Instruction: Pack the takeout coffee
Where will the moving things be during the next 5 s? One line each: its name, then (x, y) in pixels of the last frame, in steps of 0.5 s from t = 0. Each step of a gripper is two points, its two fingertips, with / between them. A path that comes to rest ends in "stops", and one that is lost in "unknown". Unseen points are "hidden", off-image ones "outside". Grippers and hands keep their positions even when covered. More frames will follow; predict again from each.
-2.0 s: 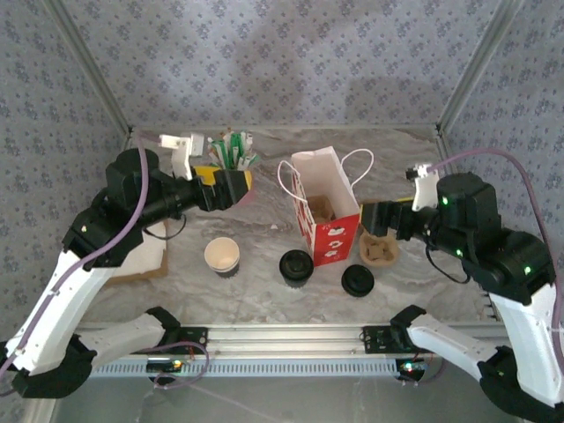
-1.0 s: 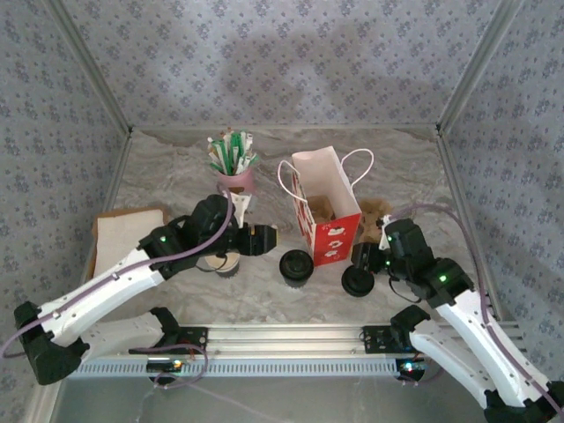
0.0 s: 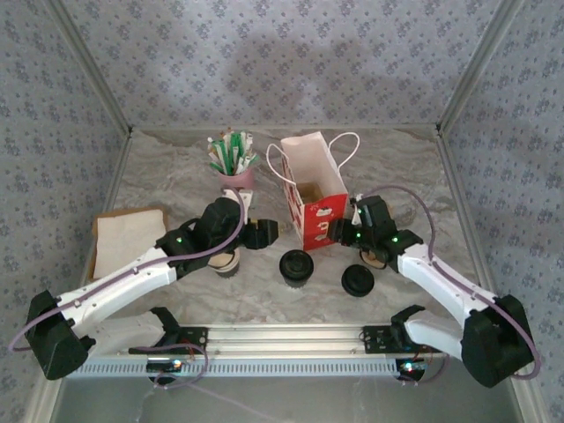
robot's left gripper: (258, 224)/(276, 226) (252, 225)/(273, 226) (248, 229)/(272, 229) (241, 229)/(265, 228) (238, 232)/(262, 230) (237, 233)/(261, 231) (234, 236)/(261, 235) (228, 235)/(253, 240) stops
robot's right gripper: (330, 229)/(341, 232) (323, 220)/(336, 223) (317, 237)/(335, 237) (291, 258)/(309, 251) (289, 269)/(306, 259) (292, 279)/(310, 268) (294, 274)/(318, 259) (285, 278)/(311, 257) (284, 278)/(309, 256) (283, 280)/(306, 259) (283, 281)/(304, 261)

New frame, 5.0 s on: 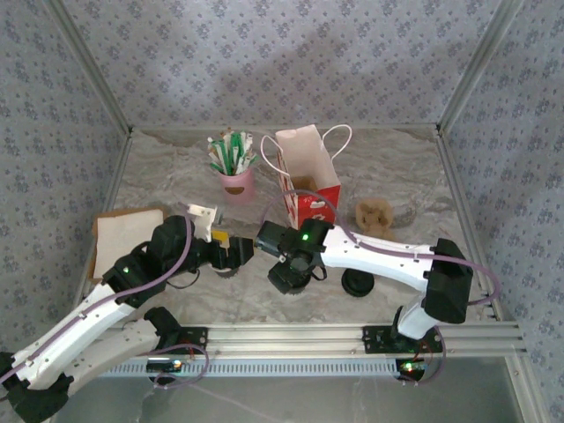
black lidded coffee cup: (293, 274) (293, 275) (293, 275) (293, 275) (295, 275) (304, 263) (312, 252) (320, 237) (325, 210) (326, 185) (330, 174)
robot's left gripper: (228, 236)/(254, 241) (229, 236)/(255, 242) (230, 236)/(255, 242) (230, 236)/(255, 242) (230, 236)/(256, 241) (235, 214)/(263, 217) (237, 138)/(263, 134) (267, 80)/(282, 75) (269, 95)/(280, 89) (290, 111)/(301, 106) (307, 124)/(318, 120)
robot's right gripper: (283, 281)/(304, 261) (285, 282)/(304, 263) (286, 281)/(304, 264) (286, 281)/(304, 264) (289, 280)/(307, 264) (303, 266)/(324, 252) (317, 249)/(339, 237) (324, 239)/(346, 228) (334, 213)/(357, 204) (333, 188)/(358, 182) (337, 174)/(362, 171)

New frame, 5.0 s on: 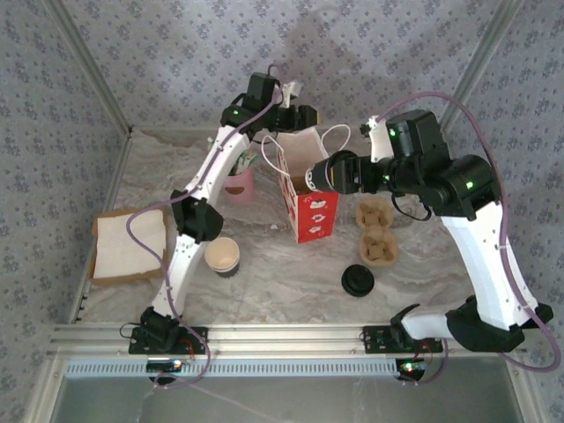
red and white paper bag: (308, 183) (311, 197) (316, 215) stops
black lidded coffee cup: (330, 174) (331, 177) (332, 196) (328, 205) (322, 205) (324, 209) (323, 212) (323, 215) stops
robot's left gripper: (307, 124)/(318, 121) (318, 139)/(330, 137) (323, 156)/(335, 154) (319, 148)/(333, 146) (296, 125)/(319, 121) (260, 137)/(284, 133) (241, 163)/(264, 161) (244, 185)/(265, 185) (255, 191)/(273, 194) (258, 194)/(278, 198) (258, 196)/(282, 202)
robot's right gripper: (337, 174)/(362, 171) (338, 177)/(363, 173) (336, 193)/(361, 186) (324, 203)/(349, 192) (316, 203)/(340, 190) (317, 208)/(340, 195) (314, 212)/(336, 198) (312, 215)/(334, 201) (318, 220)/(340, 207) (319, 224)/(340, 211) (318, 224)/(339, 212)

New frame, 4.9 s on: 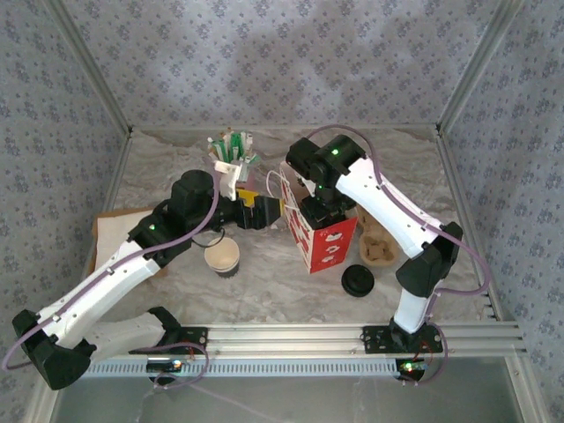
robot's right gripper: (318, 224)/(339, 212) (317, 225)/(338, 214) (315, 225)/(336, 214) (314, 227)/(335, 216) (314, 228)/(335, 217) (314, 228)/(334, 217) (312, 225)/(333, 215) (312, 227)/(332, 217) stops

